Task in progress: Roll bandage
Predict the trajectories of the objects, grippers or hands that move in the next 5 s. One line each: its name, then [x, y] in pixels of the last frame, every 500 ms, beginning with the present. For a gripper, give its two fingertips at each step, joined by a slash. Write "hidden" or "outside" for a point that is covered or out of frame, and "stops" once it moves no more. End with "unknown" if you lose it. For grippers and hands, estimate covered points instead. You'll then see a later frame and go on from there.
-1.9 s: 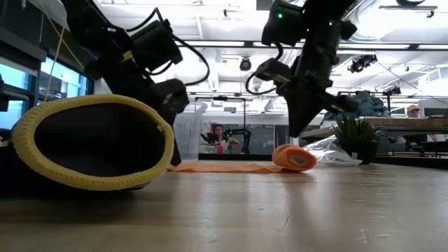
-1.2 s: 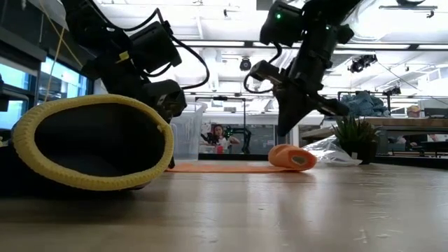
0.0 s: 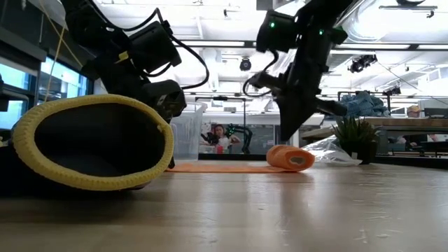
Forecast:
orange bandage: [254, 162] [254, 162] [254, 162] [244, 162] [231, 161] [225, 160] [224, 160] [212, 159] [207, 159] [208, 159] [205, 159]
robot's left gripper: [166, 156]/[166, 156] [165, 157]/[165, 157] [162, 159]/[162, 159] [159, 161]/[159, 161] [144, 167]/[144, 167] [141, 168]/[141, 168] [146, 165]/[146, 165] [141, 156]/[141, 156] stops
robot's right gripper: [284, 141]/[284, 141] [293, 128]/[293, 128] [308, 158]/[308, 158] [286, 155]/[286, 155] [271, 150]/[271, 150] [256, 143]/[256, 143] [248, 139]/[248, 139] [222, 148]/[222, 148] [204, 122]/[204, 122] [248, 160]/[248, 160] [224, 159]/[224, 159]

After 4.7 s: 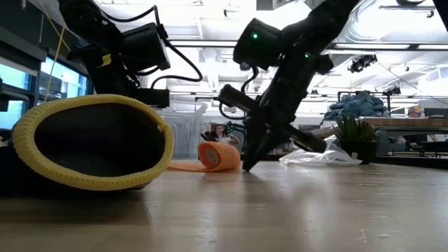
orange bandage: [208, 159] [203, 159] [197, 158] [196, 158] [175, 156] [160, 154] stops
robot's left gripper: [139, 155]/[139, 155] [136, 156]/[136, 156] [135, 156]/[135, 156] [136, 156]/[136, 156] [136, 156]/[136, 156] [122, 152]/[122, 152] [120, 144]/[120, 144] [114, 150]/[114, 150] [117, 157]/[117, 157] [136, 131]/[136, 131] [170, 130]/[170, 130]
robot's right gripper: [245, 171]/[245, 171] [214, 149]/[214, 149] [216, 121]/[216, 121] [225, 157]/[225, 157] [196, 152]/[196, 152] [180, 124]/[180, 124] [183, 127]/[183, 127] [189, 151]/[189, 151] [188, 150]/[188, 150] [184, 131]/[184, 131] [220, 89]/[220, 89]

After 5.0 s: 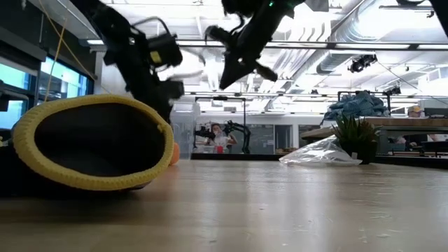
orange bandage: [158, 154] [157, 155] [157, 155] [152, 156] [143, 156] [133, 157] [130, 157] [130, 157] [128, 157] [124, 157] [117, 157]
robot's left gripper: [170, 130]/[170, 130] [171, 142]/[171, 142] [171, 127]/[171, 127] [121, 144]/[121, 144] [122, 150]/[122, 150] [128, 145]/[128, 145] [128, 147]/[128, 147] [138, 145]/[138, 145] [109, 137]/[109, 137] [82, 153]/[82, 153] [86, 152]/[86, 152]
robot's right gripper: [220, 89]/[220, 89] [227, 77]/[227, 77] [230, 78]/[230, 78] [230, 79]/[230, 79] [231, 79]/[231, 79] [233, 80]/[233, 80] [233, 81]/[233, 81] [232, 79]/[232, 79] [219, 109]/[219, 109] [180, 141]/[180, 141] [154, 164]/[154, 164]

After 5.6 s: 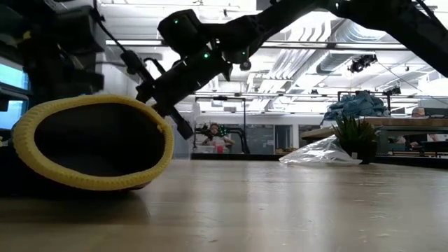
robot's left gripper: [69, 131]/[69, 131] [113, 110]/[113, 110] [122, 130]/[122, 130] [126, 140]/[126, 140] [119, 111]/[119, 111] [119, 120]/[119, 120] [112, 122]/[112, 122] [105, 137]/[105, 137] [102, 147]/[102, 147] [127, 118]/[127, 118] [149, 71]/[149, 71]
robot's right gripper: [123, 122]/[123, 122] [173, 92]/[173, 92] [225, 79]/[225, 79] [226, 78]/[226, 78] [226, 78]/[226, 78] [226, 78]/[226, 78] [225, 78]/[225, 78] [225, 78]/[225, 78] [225, 78]/[225, 78] [226, 70]/[226, 70] [314, 85]/[314, 85]

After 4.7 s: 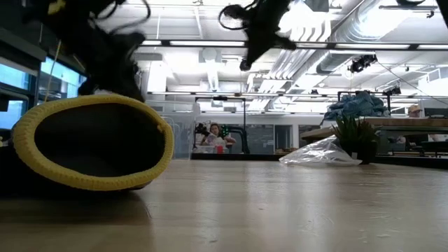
clear plastic bag: [321, 153] [321, 153] [321, 153] [321, 154] [317, 157] [287, 118] [258, 46] [242, 4] [235, 11] [232, 10] [231, 8]
robot's left gripper: [141, 91]/[141, 91] [149, 70]/[149, 70] [149, 69]/[149, 69] [147, 71]/[147, 71] [148, 70]/[148, 70] [153, 53]/[153, 53] [186, 4]/[183, 8] outside outside outside outside
robot's right gripper: [245, 66]/[245, 66] [336, 110]/[336, 110] [343, 139]/[343, 139] [332, 143]/[352, 149] [318, 157]/[336, 165] [299, 127]/[299, 128] [268, 37]/[268, 37] outside outside outside outside

